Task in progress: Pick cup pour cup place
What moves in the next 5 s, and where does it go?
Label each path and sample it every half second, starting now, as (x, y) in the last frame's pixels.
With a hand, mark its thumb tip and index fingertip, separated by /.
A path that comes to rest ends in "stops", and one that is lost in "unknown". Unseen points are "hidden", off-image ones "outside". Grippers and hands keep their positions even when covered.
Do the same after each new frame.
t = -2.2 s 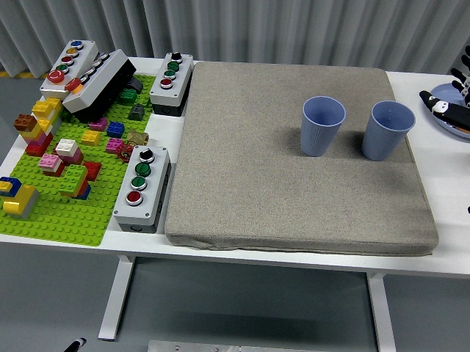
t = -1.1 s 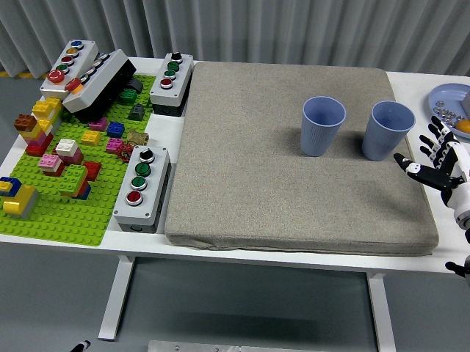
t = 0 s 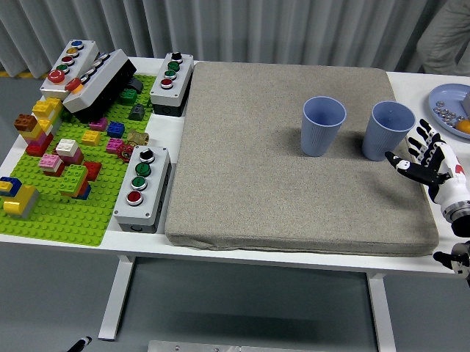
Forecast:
right robot hand: (388, 155)/(422, 122) (385, 151)/(419, 119) (379, 149)/(413, 119) (376, 145)/(409, 117) (375, 142)/(406, 114) (370, 139)/(400, 114) (368, 137)/(396, 113) (367, 135)/(394, 112) (368, 134)/(394, 111) (367, 132)/(393, 110) (365, 127)/(392, 103)

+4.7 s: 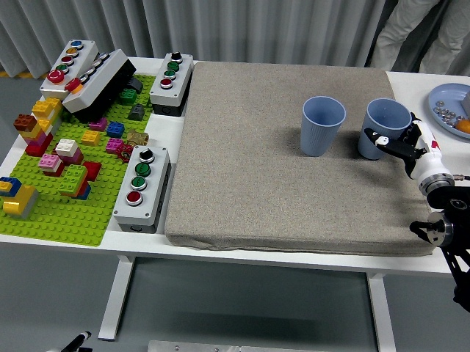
blue plastic cup: (383, 128) (381, 120) (380, 111) (374, 108) (372, 103) (367, 100) (365, 96) (364, 93) (366, 92) (368, 92) (372, 89)
right robot hand: (367, 131)/(393, 109) (364, 125)/(391, 99) (363, 118)/(389, 89) (357, 117)/(383, 86) (355, 115)/(378, 81) (351, 115)/(372, 77) (348, 115)/(366, 72) (348, 113)/(360, 67) (351, 113)/(357, 65) (353, 114)/(355, 66) (358, 111)/(359, 62)

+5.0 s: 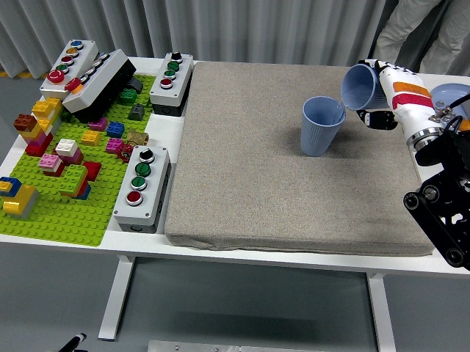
blue plastic cup: (372, 89) (370, 87) (365, 87) (361, 88) (359, 89) (359, 89) (361, 88) (361, 87) (360, 87) (358, 88) (362, 84)
right robot hand: (358, 111)/(359, 62) (356, 109)/(357, 59) (351, 110)/(351, 59) (346, 111)/(344, 61) (345, 113)/(340, 63) (345, 113)/(338, 64) (349, 111)/(340, 62) (350, 109)/(339, 61) (351, 110)/(336, 63) (350, 111)/(333, 66) (350, 108)/(338, 60)

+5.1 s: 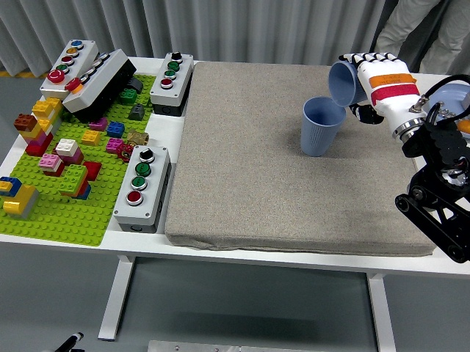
blue plastic cup: (363, 83) (377, 59) (395, 62) (395, 82) (392, 98) (387, 115) (386, 125) (387, 131) stops
right robot hand: (351, 106)/(340, 58) (355, 81)/(378, 32) (377, 66)/(411, 43) (380, 84)/(413, 65) (377, 100)/(409, 83) (371, 118)/(402, 98) (368, 129)/(398, 108) (370, 135)/(399, 113) stops

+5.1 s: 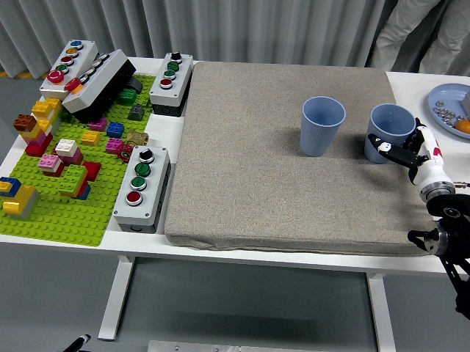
robot's right hand: (380, 126) (382, 125) (382, 122) (384, 117) (384, 120) (383, 120) (382, 123) (381, 123) (384, 123) (386, 125) (388, 126)

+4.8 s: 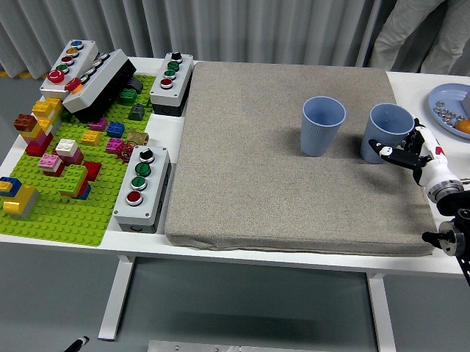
right robot hand: (372, 142)/(401, 114) (374, 150)/(406, 119) (383, 159)/(413, 122) (392, 154)/(424, 114) outside outside outside outside outside outside outside

